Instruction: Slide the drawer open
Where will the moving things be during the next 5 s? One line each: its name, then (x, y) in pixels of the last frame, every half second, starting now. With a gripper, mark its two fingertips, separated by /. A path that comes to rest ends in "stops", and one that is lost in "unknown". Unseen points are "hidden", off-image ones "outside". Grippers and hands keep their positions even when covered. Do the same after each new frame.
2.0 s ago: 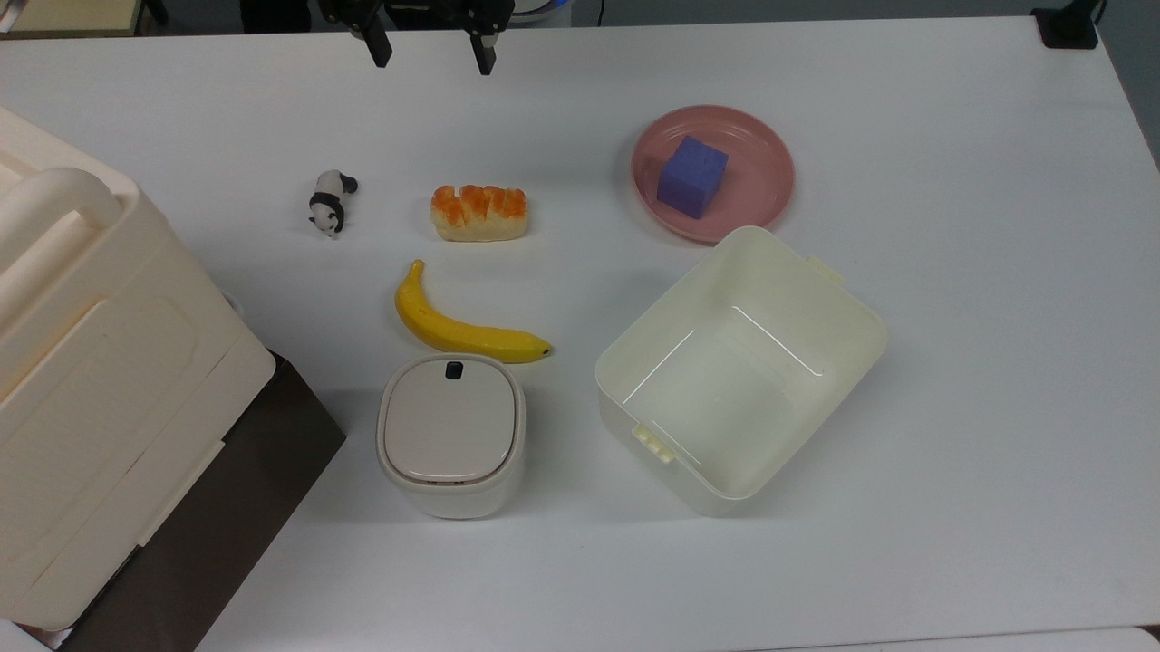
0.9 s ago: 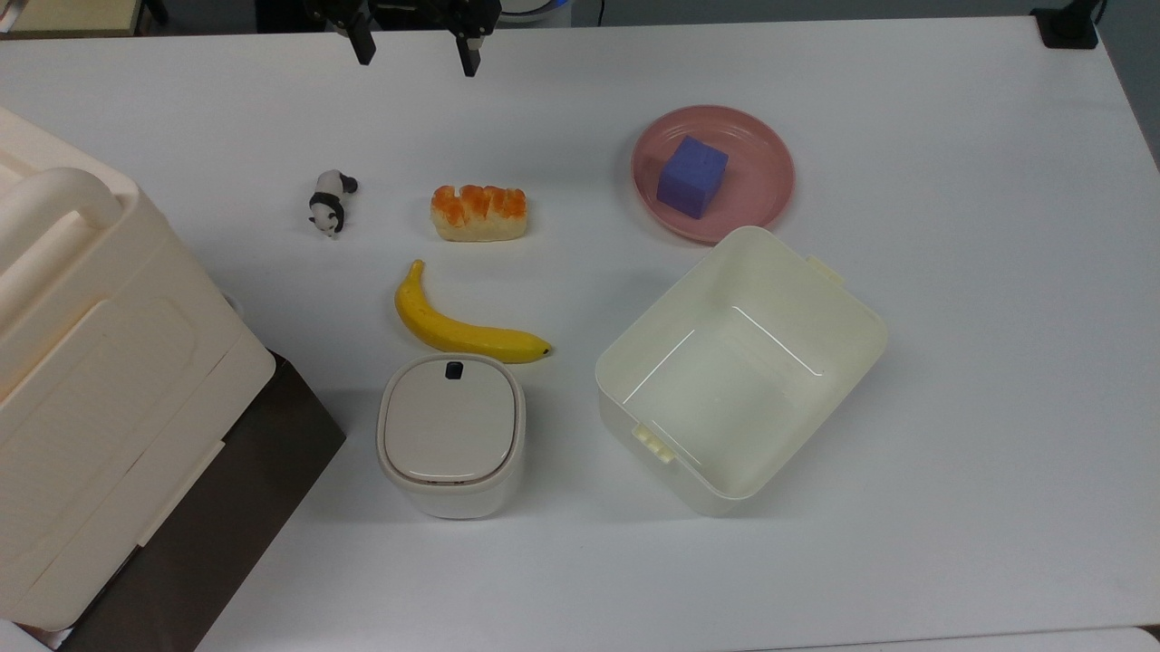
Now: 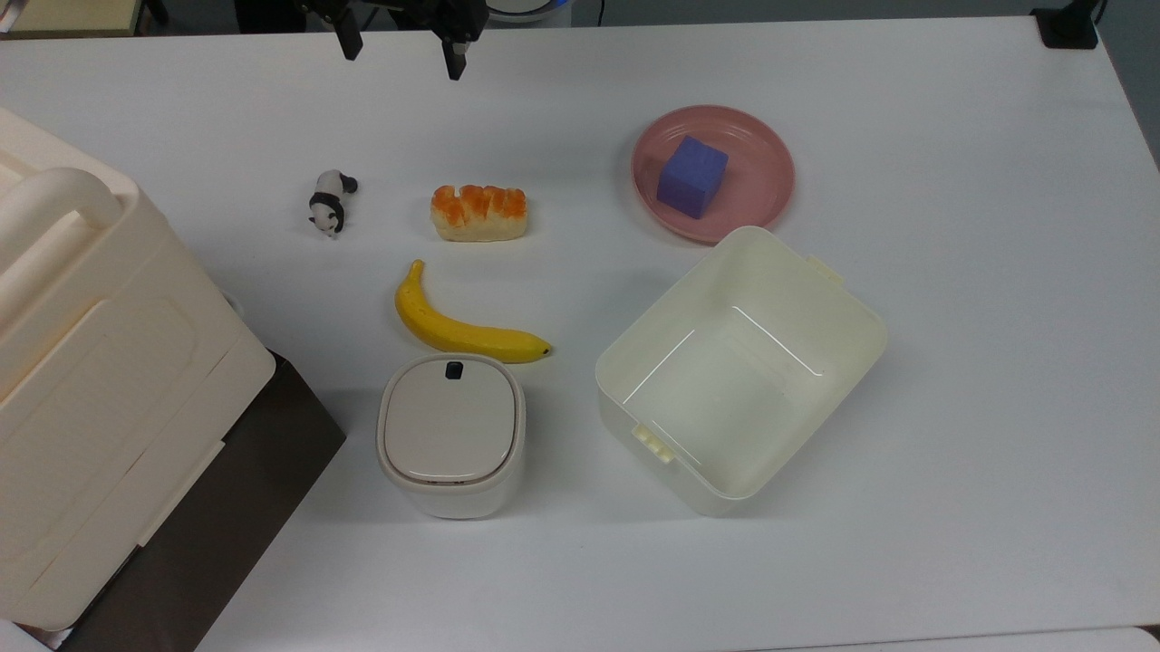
gripper: (358, 54)/(451, 72) (356, 53)/(450, 73) (349, 55)/(444, 76) (251, 72)/(352, 76) (226, 119)/(304, 73) (168, 188)/(246, 144) (152, 226)/(223, 179) (153, 252)/(221, 204) (160, 258)/(226, 209) (173, 282)/(236, 232) (174, 281)/(240, 233)

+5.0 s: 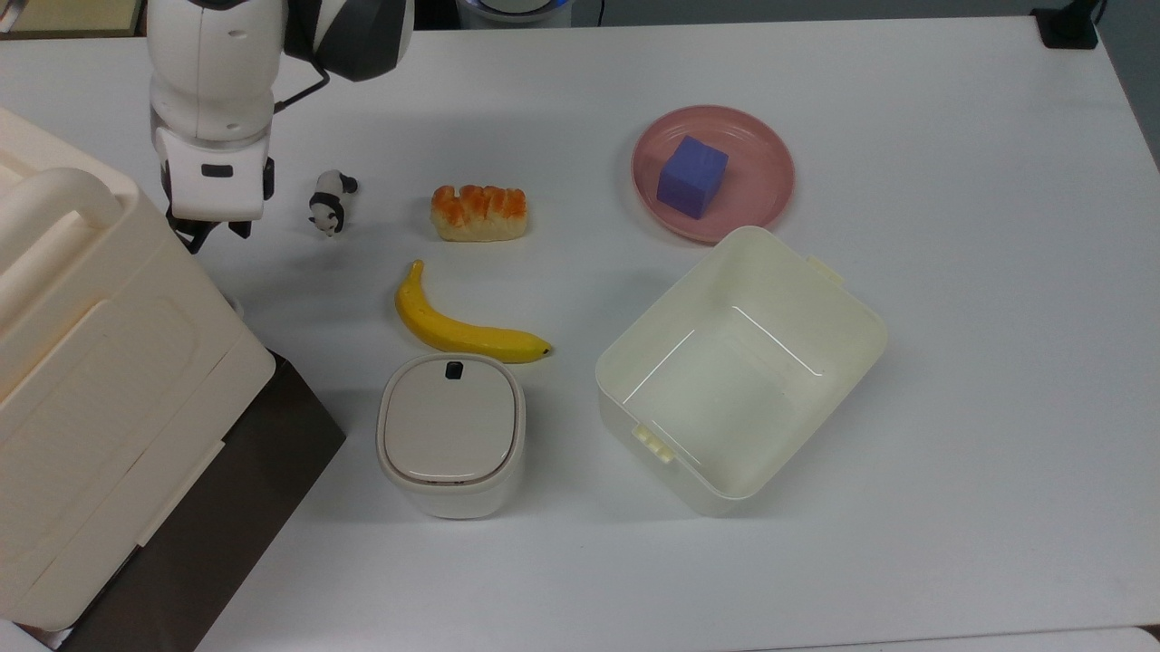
wooden drawer with white handle: (98, 355) (100, 353) (110, 345) (118, 335) (141, 327) (158, 322) (161, 321) (173, 312) (188, 301) (203, 288) (217, 277)
gripper: (174, 281)/(239, 233) (182, 279)/(254, 236) (209, 275)/(282, 234) (216, 265)/(290, 226) (237, 254)/(312, 216) (264, 240)/(338, 202) (266, 239)/(339, 201) (275, 231)/(348, 192) (290, 217)/(361, 176) (302, 206)/(372, 164) (322, 187)/(391, 144)

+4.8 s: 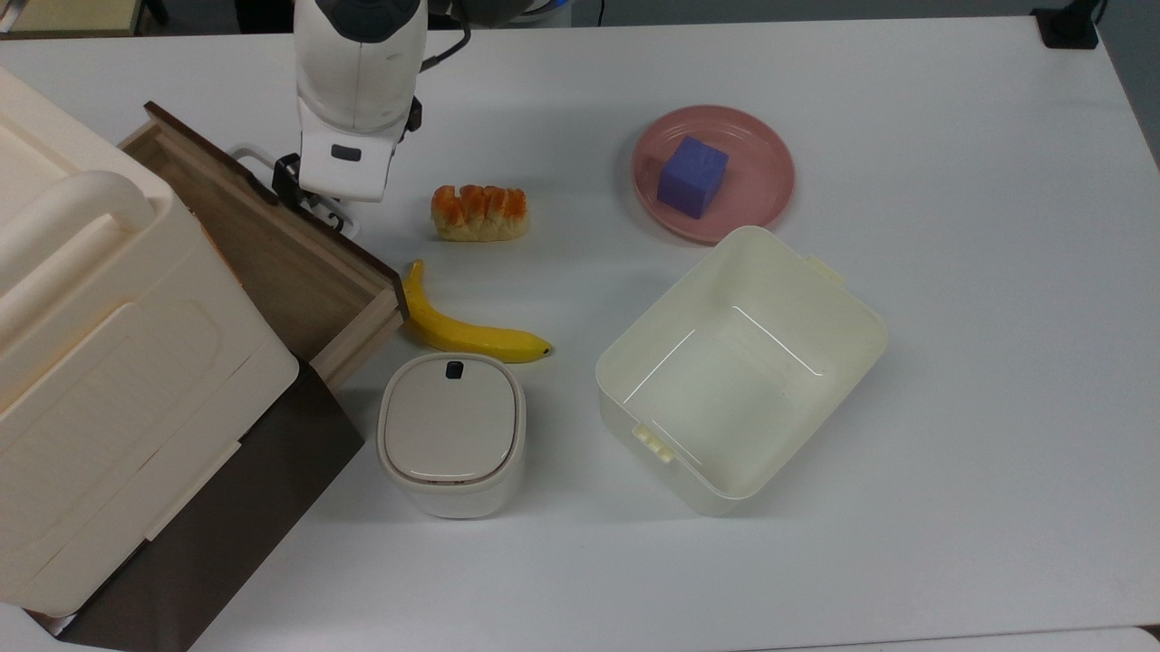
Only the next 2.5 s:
gripper: (313, 195)/(383, 152) (326, 185)/(395, 141) (308, 164)/(385, 125) (293, 109)/(387, 92) (285, 23)/(383, 43) (291, 2)/(387, 26)

